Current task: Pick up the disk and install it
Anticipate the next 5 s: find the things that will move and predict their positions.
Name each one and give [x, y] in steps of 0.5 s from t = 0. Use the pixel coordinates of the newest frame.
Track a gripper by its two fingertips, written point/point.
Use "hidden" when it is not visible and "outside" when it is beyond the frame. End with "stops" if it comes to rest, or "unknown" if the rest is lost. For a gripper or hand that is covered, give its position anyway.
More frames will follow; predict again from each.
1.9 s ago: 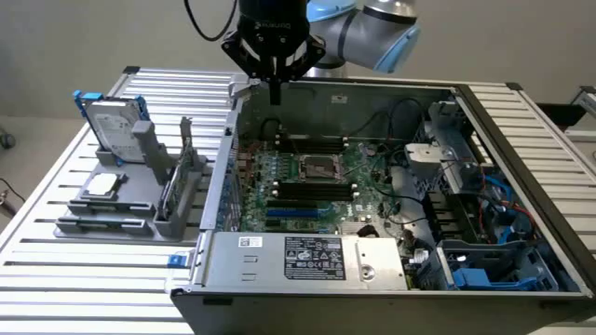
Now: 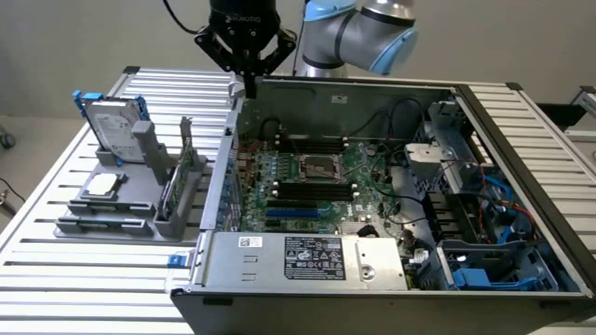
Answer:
gripper: [256, 98]/[256, 98] [240, 95]/[240, 95] [226, 93]/[226, 92] [214, 89]/[214, 89] [202, 86]/[201, 86] [188, 84]/[188, 84] [176, 82]/[176, 82] [164, 80]/[164, 80] [153, 78]/[152, 78] [141, 76]/[141, 76] [130, 73]/[130, 73]

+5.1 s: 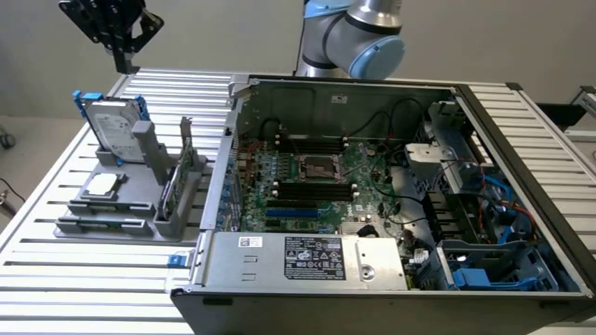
gripper: [128, 73]/[128, 73] [118, 71]/[117, 71] [106, 70]/[105, 70] [97, 70]/[96, 70] [97, 70]/[97, 70] [94, 70]/[93, 70] [91, 70]/[91, 70] [93, 72]/[92, 72] [92, 73]/[92, 73] stops

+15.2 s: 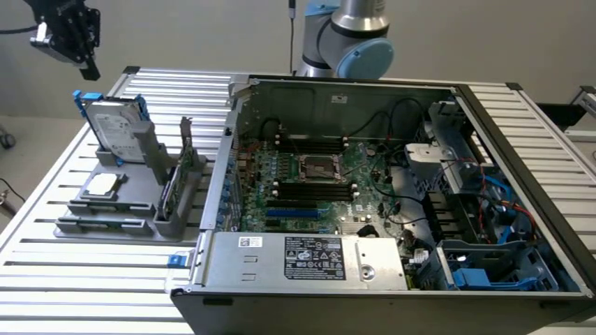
gripper: [94, 80]/[94, 80] [92, 80]/[92, 80] [89, 80]/[89, 80] [86, 80]/[86, 80] [86, 80]/[85, 81] [89, 77]/[83, 84] [91, 75]/[80, 88] [93, 79]/[81, 94] [95, 85]/[84, 100] [99, 89]/[87, 105] [101, 94]/[90, 109]

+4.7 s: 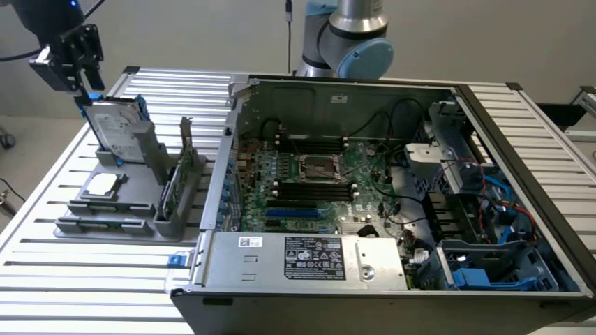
gripper: [100, 91]/[88, 106] [102, 96]/[91, 111] [104, 99]/[93, 114] [104, 103]/[93, 118] [106, 106]/[95, 122] [107, 109]/[97, 125] stops

